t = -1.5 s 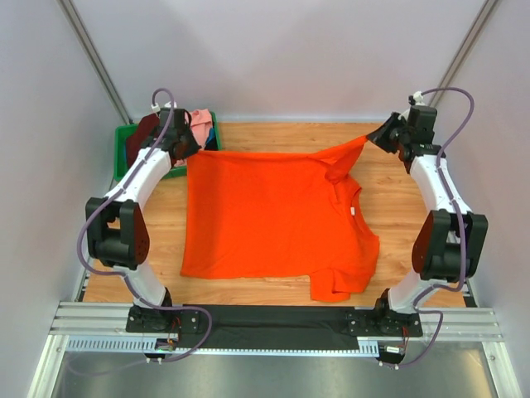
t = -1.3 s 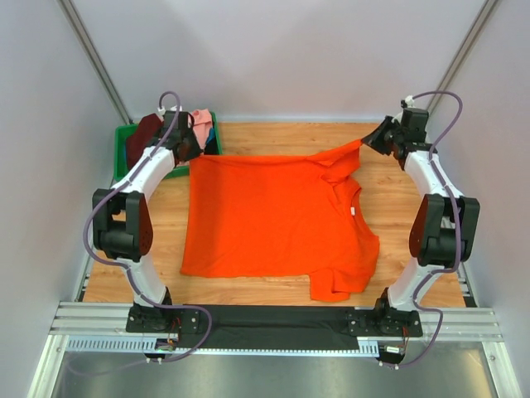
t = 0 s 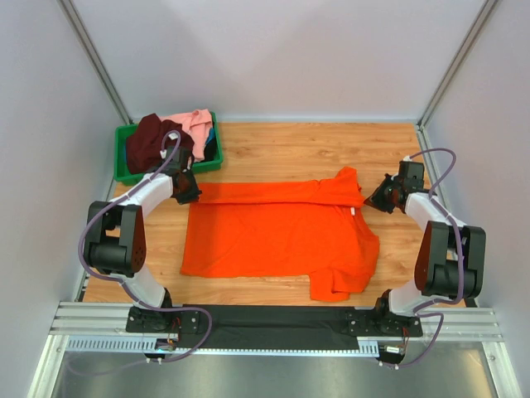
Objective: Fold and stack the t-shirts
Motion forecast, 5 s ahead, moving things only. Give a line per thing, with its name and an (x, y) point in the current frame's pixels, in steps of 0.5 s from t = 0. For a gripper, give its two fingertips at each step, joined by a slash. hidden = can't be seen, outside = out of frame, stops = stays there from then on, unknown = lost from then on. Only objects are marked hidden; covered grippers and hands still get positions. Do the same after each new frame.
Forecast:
robot's left gripper: (196, 200)/(196, 200) (196, 208)/(196, 208) (193, 211)/(193, 211) (188, 211)/(194, 209) (195, 212)/(201, 210) (194, 210)/(199, 208) (200, 193)/(205, 191) (207, 193)/(213, 191) (204, 192)/(208, 191) (201, 193)/(206, 191) (206, 184)/(212, 181)
robot's right gripper: (366, 202)/(366, 202) (365, 215)/(365, 215) (366, 219)/(366, 219) (367, 219)/(367, 219) (366, 221)/(366, 221) (365, 236)/(365, 236) (358, 195)/(366, 201) (350, 176)/(357, 181) (356, 182)/(356, 182) (361, 179)/(361, 179) (365, 185)/(367, 189)

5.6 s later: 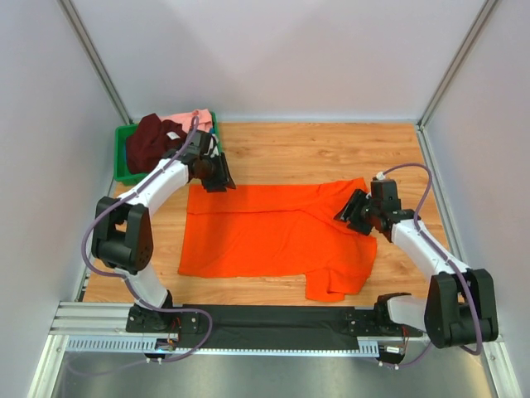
robot's left gripper: (227, 190)/(235, 187) (225, 196)/(233, 194) (222, 197)/(230, 194) (216, 199)/(223, 196) (211, 200)/(218, 198) stops
robot's right gripper: (336, 218)/(347, 225) (327, 221)/(341, 231) (330, 219)/(340, 226) (334, 225)/(334, 225) (339, 225)/(339, 225) (339, 227)/(339, 227) (351, 197)/(359, 204) (357, 181)/(364, 188) (369, 188)/(369, 188) (372, 185)/(375, 188) (359, 177)/(363, 182)

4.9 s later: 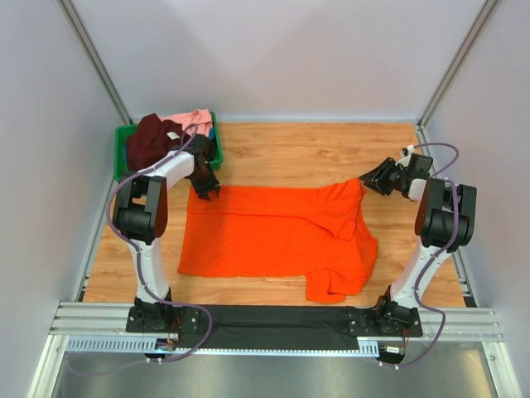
robot's left gripper: (211, 199)/(218, 196) (211, 199)/(218, 196) (210, 200)/(216, 197) (210, 200)/(217, 196) (210, 184)/(218, 180) (208, 194)/(216, 191) stops
robot's right gripper: (360, 177)/(364, 182) (356, 181)/(358, 183) (368, 189)/(368, 189) (371, 190)/(372, 191) (344, 191)/(346, 192) (327, 235)/(328, 235) (323, 226)/(327, 225) (318, 226)/(320, 225) (322, 221)/(325, 220) (325, 219)/(329, 218) (327, 217)/(327, 217)

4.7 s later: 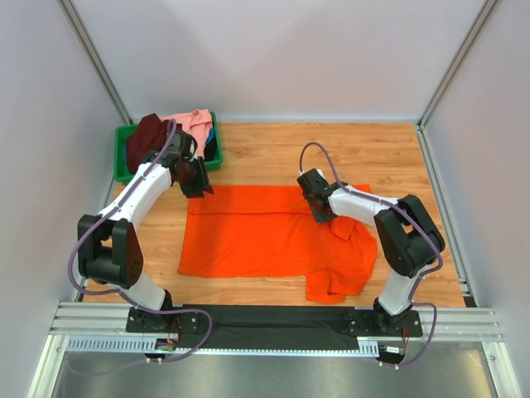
robot's left gripper: (205, 195)/(213, 192) (204, 195)/(212, 192) (206, 197)/(214, 194) (205, 201)/(212, 198) (207, 200)/(214, 197) (207, 201)/(214, 198) (207, 201)/(213, 198) (200, 188)/(208, 184) (228, 227)/(240, 226) (211, 252)/(225, 249) (198, 251)/(211, 246)
robot's right gripper: (327, 219)/(328, 218) (322, 215)/(322, 215) (313, 229)/(313, 229) (305, 234)/(305, 234) (330, 197)/(340, 201) (352, 185)/(361, 190) (373, 186)/(373, 186) (376, 187)/(384, 195) (361, 259)/(373, 271) (364, 267)/(370, 274) (374, 256)/(375, 256)

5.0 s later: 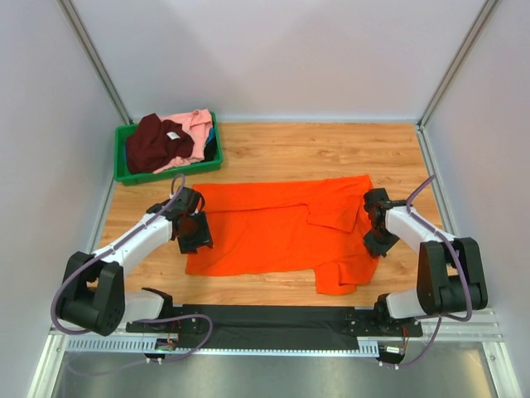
robot's left gripper: (198, 251)/(211, 246) (199, 244)/(212, 239) (196, 253)/(208, 248) (197, 260)/(209, 255) (193, 263)/(203, 257) (196, 263)/(206, 257) (198, 271)/(209, 265) (198, 272)/(209, 266) (196, 271)/(207, 265) (195, 274)/(204, 270) (191, 275)/(201, 270)
robot's right gripper: (374, 256)/(375, 256) (377, 227)/(383, 232) (365, 267)/(373, 277) (362, 275)/(368, 286) (374, 264)/(374, 264) (374, 262)/(375, 263) (376, 267)/(384, 278) (376, 280)/(382, 289) (380, 280)/(380, 280) (379, 278)/(379, 278) (378, 278)/(382, 285)

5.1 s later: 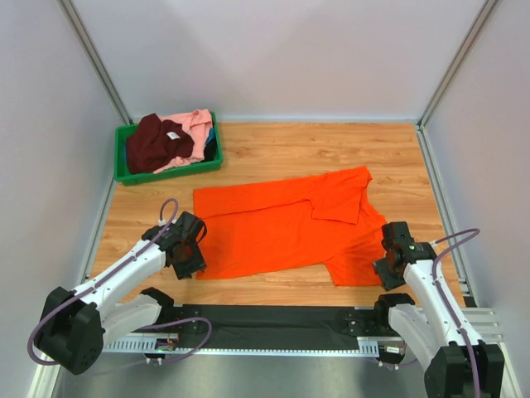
orange t-shirt: (291, 226) (291, 226) (291, 226) (291, 226) (291, 226) (291, 226) (291, 226) (291, 224) (291, 221) (291, 216) (290, 211)
robot's left gripper: (192, 275)/(202, 270) (195, 275)/(205, 270) (195, 273)/(205, 268) (197, 277)/(206, 272) (192, 280)/(201, 274) (195, 281)/(202, 270) (195, 287)/(201, 275) (204, 277)/(205, 275) (200, 258)/(200, 258) (193, 240)/(193, 240) (200, 221)/(200, 221)
robot's right gripper: (378, 275)/(384, 285) (380, 276)/(384, 286) (382, 275)/(382, 275) (379, 276)/(379, 276) (376, 275)/(376, 275) (374, 275)/(374, 275) (372, 275)/(372, 275) (374, 274)/(374, 274) (387, 250)/(387, 250) (375, 200)/(375, 200) (369, 185)/(369, 185)

